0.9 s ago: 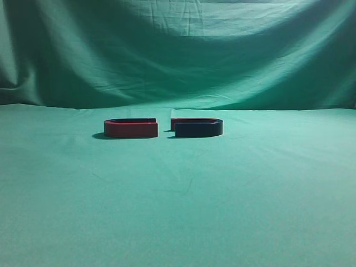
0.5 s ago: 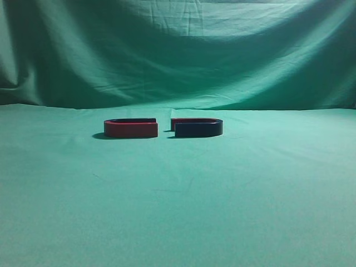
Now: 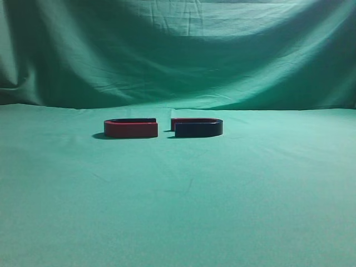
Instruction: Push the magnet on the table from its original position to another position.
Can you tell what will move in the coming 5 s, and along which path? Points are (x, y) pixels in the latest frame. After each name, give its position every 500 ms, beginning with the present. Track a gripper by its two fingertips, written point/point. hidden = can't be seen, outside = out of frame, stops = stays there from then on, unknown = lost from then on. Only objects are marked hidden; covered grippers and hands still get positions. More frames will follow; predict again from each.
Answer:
red and blue horseshoe magnet: (197, 127) (197, 127) (197, 127) (197, 127) (197, 127) (192, 127) (183, 127) (180, 127) stops
robot's right gripper: outside outside outside outside (293, 66)/(293, 66) (247, 112)/(247, 112) (219, 129)/(219, 129) (212, 121)/(212, 121) outside outside outside

